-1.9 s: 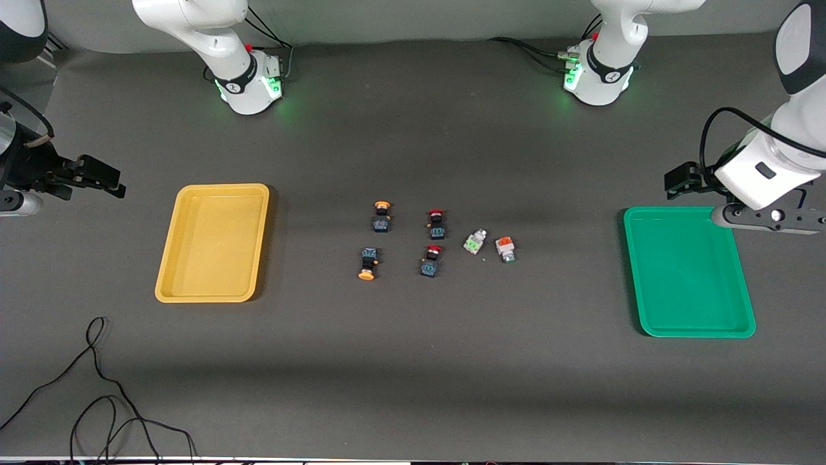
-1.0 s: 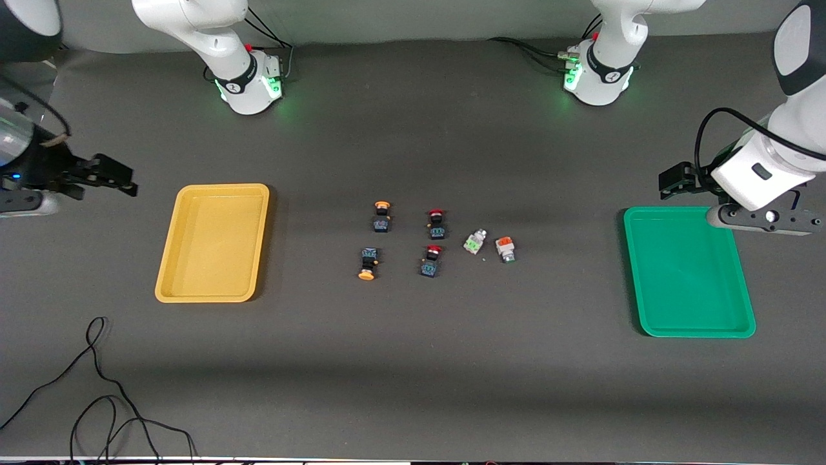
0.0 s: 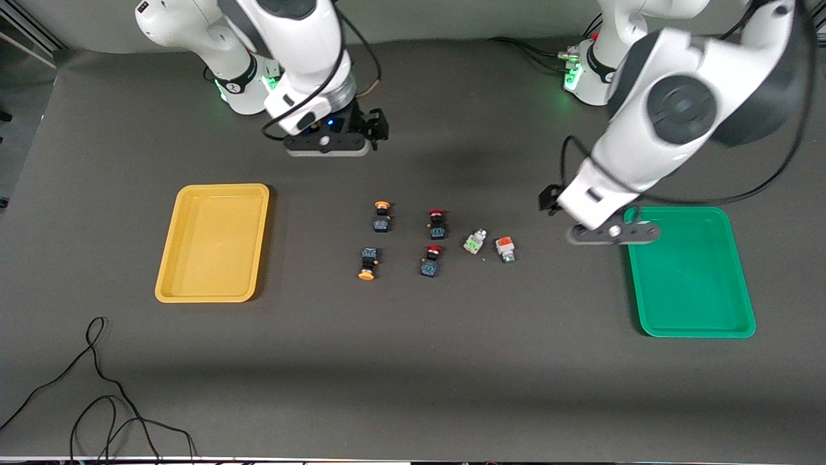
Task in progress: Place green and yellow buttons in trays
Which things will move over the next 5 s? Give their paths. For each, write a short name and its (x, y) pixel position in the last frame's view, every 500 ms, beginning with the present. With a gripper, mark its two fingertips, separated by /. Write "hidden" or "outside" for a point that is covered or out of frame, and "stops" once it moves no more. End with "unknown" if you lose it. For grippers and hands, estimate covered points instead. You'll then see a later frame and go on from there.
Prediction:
black button with yellow cap: (382, 216) (382, 216) hidden hidden hidden hidden hidden (205, 227) (156, 246) (175, 259) (189, 264)
white and orange button: (506, 249) (506, 249) hidden hidden hidden hidden hidden (637, 222) (704, 238) (706, 254) (702, 260)
robot's left gripper: (551, 212)/(599, 211) (520, 242)/(561, 242) (510, 245)/(547, 245) (493, 246)/(527, 244) (495, 246)/(521, 245) (500, 247)/(514, 246) (526, 225)/(543, 223) (641, 214)/(660, 213) (695, 231)/(713, 233) (697, 250)/(713, 253) (691, 257)/(706, 259)
robot's right gripper: (328, 147)/(373, 147) (347, 184)/(386, 185) (360, 215)/(394, 217) (359, 224)/(391, 226) (365, 227)/(388, 229) (372, 229)/(386, 230) (335, 211)/(352, 213) (174, 246)/(193, 243) (150, 264)/(166, 261) (172, 273)/(186, 270) (165, 274)/(196, 268)

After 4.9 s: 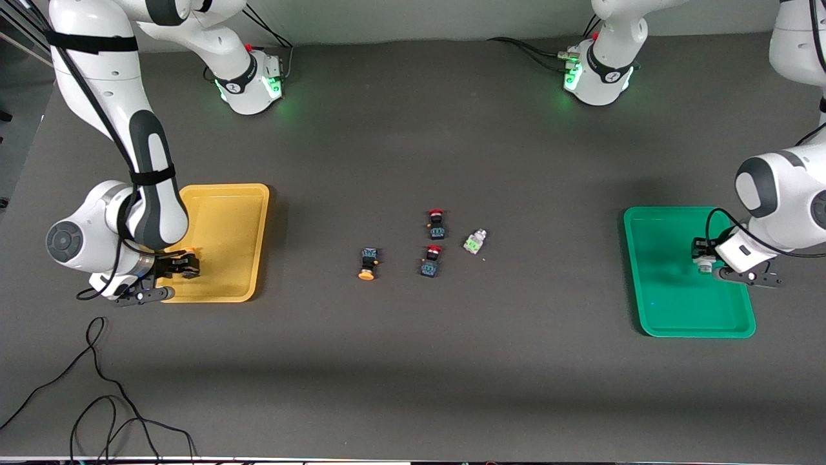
black button with yellow cap: (369, 264) (369, 264) (369, 264) (369, 264) (369, 264) (370, 264) (371, 265) (348, 256) (270, 246) (201, 251) (223, 255)
robot's left gripper: (695, 255)/(711, 258) (684, 257)/(706, 260) (687, 244)/(724, 250) (675, 224)/(711, 228) (571, 227)/(610, 225) (503, 237)/(541, 233) (457, 242)/(491, 239) (460, 246)/(493, 244) (465, 245)/(489, 244) (471, 249)/(486, 248) (506, 237)/(523, 233)
robot's right gripper: (171, 274)/(195, 270) (148, 268)/(187, 262) (264, 249)/(304, 250) (354, 245)/(391, 247) (355, 260)/(389, 265) (351, 266)/(383, 273) (360, 271)/(371, 273) (352, 262)/(364, 264) (257, 257)/(271, 256) (193, 260)/(205, 257) (220, 262)/(231, 260)

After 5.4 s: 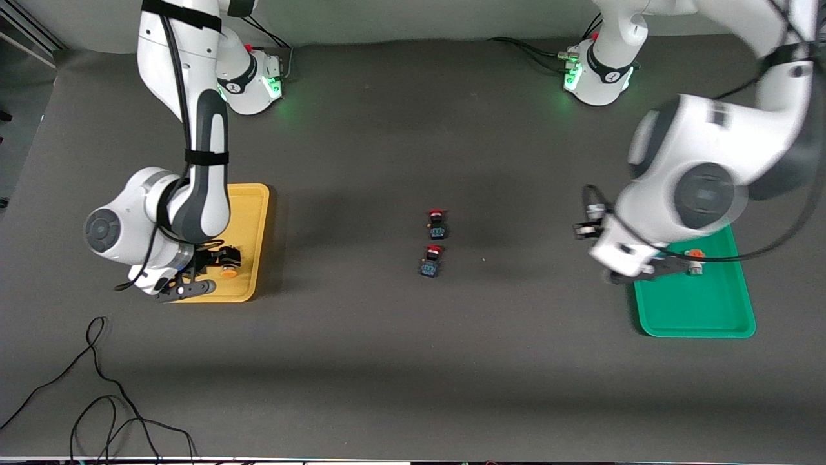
white and green button: (592, 221) (678, 234) (672, 248) stops
robot's left gripper: (588, 232)/(608, 227) (672, 243)/(692, 241) (666, 255)/(682, 255) (644, 253)/(659, 254) (643, 254)/(658, 255) (657, 254)/(672, 254) (653, 255)/(685, 257) (693, 235)/(730, 238) (732, 179)/(782, 183) (728, 167)/(784, 174) (728, 168)/(783, 175)
robot's right gripper: (206, 270)/(236, 263) (170, 264)/(210, 254) (135, 245)/(181, 234) (115, 227)/(166, 220) (86, 202)/(135, 196) (72, 196)/(121, 191) stops

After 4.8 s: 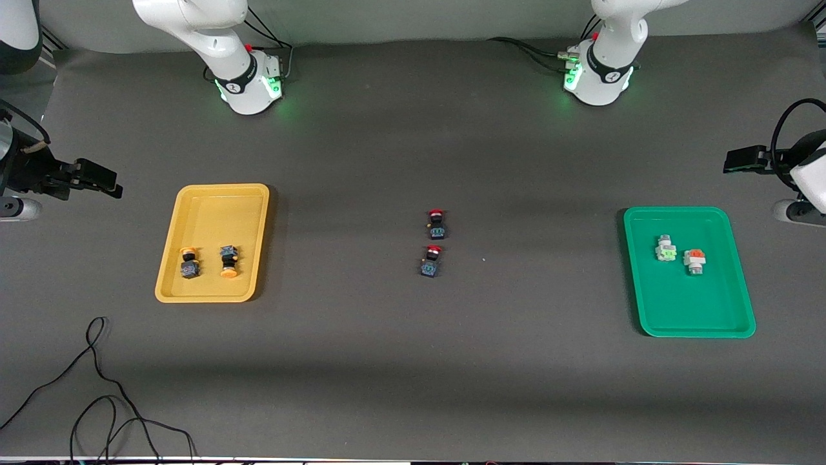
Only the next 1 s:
robot's left gripper: (728, 168)/(783, 175) (720, 168)/(776, 176) (703, 173)/(760, 182)

